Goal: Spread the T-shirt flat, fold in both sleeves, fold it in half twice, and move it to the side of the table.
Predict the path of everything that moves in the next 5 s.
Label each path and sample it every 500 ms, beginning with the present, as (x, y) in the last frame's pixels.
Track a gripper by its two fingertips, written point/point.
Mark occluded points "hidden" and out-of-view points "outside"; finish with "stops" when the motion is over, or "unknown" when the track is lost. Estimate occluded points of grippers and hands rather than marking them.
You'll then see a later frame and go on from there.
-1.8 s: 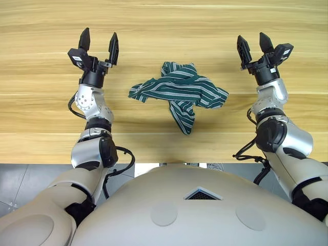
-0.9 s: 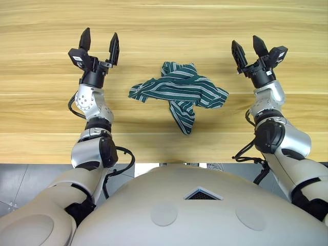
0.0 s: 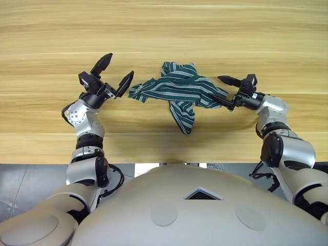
green striped T-shirt: (180, 92) (180, 92) (180, 92) (180, 92) (179, 91) (172, 51) (175, 27) (189, 15) (186, 43) (181, 71) (182, 76)
left gripper: (112, 53)/(133, 71) (113, 53)/(135, 72) (125, 79)/(141, 100) (131, 82)/(140, 94) (131, 79)/(135, 84) outside outside outside (135, 107)/(136, 110) (128, 105)/(130, 107) (116, 102)/(121, 103)
right gripper: (208, 94)/(218, 77) (208, 94)/(212, 86) (208, 91)/(210, 89) (206, 90)/(209, 88) (207, 86)/(209, 83) outside outside outside (229, 105)/(230, 103) (223, 104)/(225, 100) (214, 102)/(216, 95)

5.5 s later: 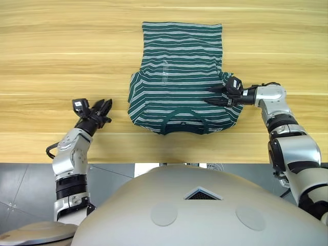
left gripper: (104, 99)/(112, 99) (115, 98)/(122, 99) (126, 97)/(133, 99) (131, 98)/(138, 100) (137, 98)/(142, 101) (135, 95)/(141, 98) (130, 91)/(138, 94) (126, 88)/(136, 90) (122, 87)/(128, 89) (119, 87)/(121, 88) (122, 98)/(126, 99)

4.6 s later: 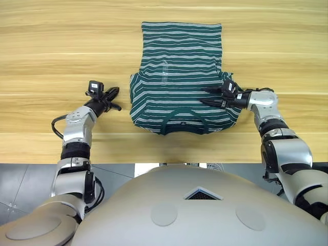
left gripper: (118, 87)/(119, 88) (122, 100)/(128, 102) (128, 102)/(136, 105) (134, 100)/(140, 102) (130, 99)/(133, 101) (125, 94)/(127, 95) (133, 89)/(135, 90) (162, 96)/(166, 99) (156, 97)/(167, 103) (153, 101)/(164, 110) (150, 105)/(161, 116)
right gripper: (199, 100)/(202, 90) (200, 99)/(203, 89) (199, 99)/(201, 87) (199, 99)/(201, 88) (198, 99)/(201, 88) (199, 98)/(201, 87) (198, 96)/(202, 85) (196, 94)/(200, 84) (198, 94)/(203, 84) (209, 97)/(215, 89) (220, 99)/(226, 93)

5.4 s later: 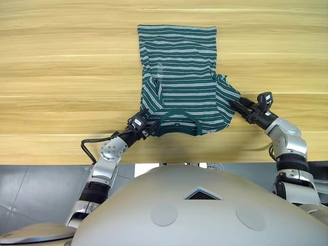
green striped T-shirt: (181, 82) (180, 81) (179, 80) (179, 80) (178, 82) (177, 82) (177, 81) (179, 82) (180, 81) (180, 80) (171, 93)
left gripper: (148, 109)/(159, 121) (149, 108)/(160, 120) (150, 107)/(162, 119) (149, 110)/(162, 121) (146, 105)/(159, 117) (130, 106)/(140, 119) (112, 109)/(117, 123) (143, 110)/(145, 125) (148, 111)/(150, 122) (144, 115)/(145, 117) (136, 133)/(136, 136)
right gripper: (229, 101)/(236, 97) (216, 101)/(221, 98) (204, 105)/(207, 102) (198, 104)/(204, 95) (228, 112)/(234, 99) (224, 116)/(226, 102) (210, 117)/(207, 103) (210, 118)/(208, 115) (210, 117)/(208, 114) (209, 116)/(207, 113) (207, 126)/(205, 122)

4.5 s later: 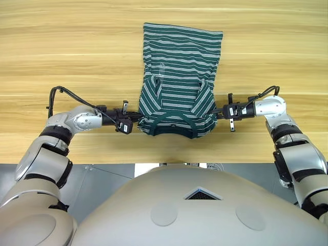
green striped T-shirt: (180, 80) (171, 93) (172, 80) (173, 69) (172, 67) (172, 67) (173, 67) (173, 68) (173, 70) (171, 71) (182, 88)
left gripper: (144, 115)/(145, 117) (136, 133)/(136, 136) (135, 83)/(136, 87) (134, 46)/(136, 50) (133, 57)/(136, 61) (135, 60)/(144, 69) (136, 64)/(151, 78) (137, 64)/(158, 81) (136, 48)/(164, 65) (127, 34)/(159, 50) (114, 19)/(150, 37)
right gripper: (209, 116)/(207, 113) (207, 126)/(205, 122) (213, 94)/(212, 90) (216, 67)/(215, 61) (209, 55)/(212, 50) (207, 47)/(220, 41) (205, 40)/(229, 32) (199, 41)/(229, 31) (178, 77)/(195, 58) (164, 85)/(178, 64) (188, 105)/(191, 82)

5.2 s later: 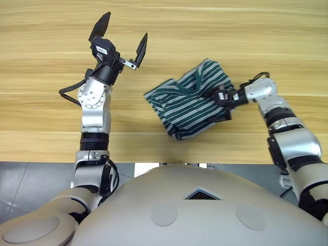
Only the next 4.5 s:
green striped T-shirt: (191, 100) (210, 93) (199, 89) (175, 97) (175, 97) (175, 97) (174, 97) (173, 98) (172, 98) (174, 102)
left gripper: (110, 12)/(147, 33) (115, 10)/(153, 33) (117, 13)/(154, 34) (118, 14)/(154, 35) (127, 53)/(147, 75) (136, 91)/(140, 115) (145, 106)/(143, 130) (152, 110)/(150, 130) (153, 121)/(151, 130) (150, 123)/(149, 128)
right gripper: (207, 121)/(202, 95) (209, 93)/(219, 71) (188, 79)/(206, 63) (148, 97)/(159, 77) (170, 109)/(176, 86) (192, 120)/(193, 96) (197, 128)/(196, 109) (194, 129)/(192, 118) (195, 124)/(193, 118) (203, 124)/(202, 119)

